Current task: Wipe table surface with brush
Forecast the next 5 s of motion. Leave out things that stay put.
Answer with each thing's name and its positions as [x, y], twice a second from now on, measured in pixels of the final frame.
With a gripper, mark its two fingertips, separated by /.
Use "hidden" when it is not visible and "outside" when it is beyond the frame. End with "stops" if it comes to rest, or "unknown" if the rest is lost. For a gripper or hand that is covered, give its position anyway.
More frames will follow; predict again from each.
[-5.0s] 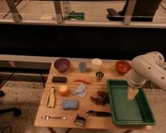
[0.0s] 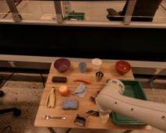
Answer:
robot's right gripper: [103, 120]/[96, 99] [101, 123]/[95, 101] [99, 125]/[92, 104] [96, 124]/[91, 107] [97, 116]/[95, 111] [98, 113]/[98, 111] [101, 113]/[100, 110] [102, 120]/[97, 105] [102, 124]/[96, 103] [102, 123]/[95, 103] [101, 120]/[96, 100]

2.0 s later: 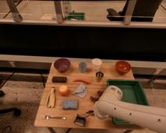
robot's right gripper: [97, 116]/[95, 111] [98, 113]/[98, 111] [101, 113]/[100, 110] [102, 120]/[97, 105] [102, 124]/[96, 103] [102, 123]/[95, 103] [101, 120]/[96, 100] [101, 121]/[97, 101] [100, 123]/[95, 103] stops

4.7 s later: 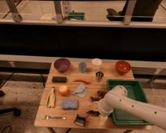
black-handled brush: [93, 116] [93, 116] [93, 116] [93, 116] [93, 116] [94, 115] [94, 115] [94, 115] [93, 114] [93, 113] [98, 109]
robot's right gripper: [99, 122]/[94, 103] [99, 123]/[93, 104] [99, 123]/[93, 104] [98, 122]/[93, 105] [97, 119]/[94, 106] [97, 111]/[97, 109] [97, 110]/[97, 109] [97, 109]/[96, 107] [96, 107]/[96, 106] [94, 108]/[93, 107] [100, 103]/[100, 102]

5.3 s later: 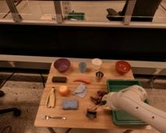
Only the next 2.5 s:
black-handled brush: [102, 105] [98, 101] [94, 106] [99, 109] [101, 103] [97, 102]
robot's right gripper: [104, 101]/[104, 99] [101, 96]/[101, 95] [97, 102]/[96, 101] [102, 104]/[102, 103] [104, 98]/[104, 97] [99, 99]/[98, 98]

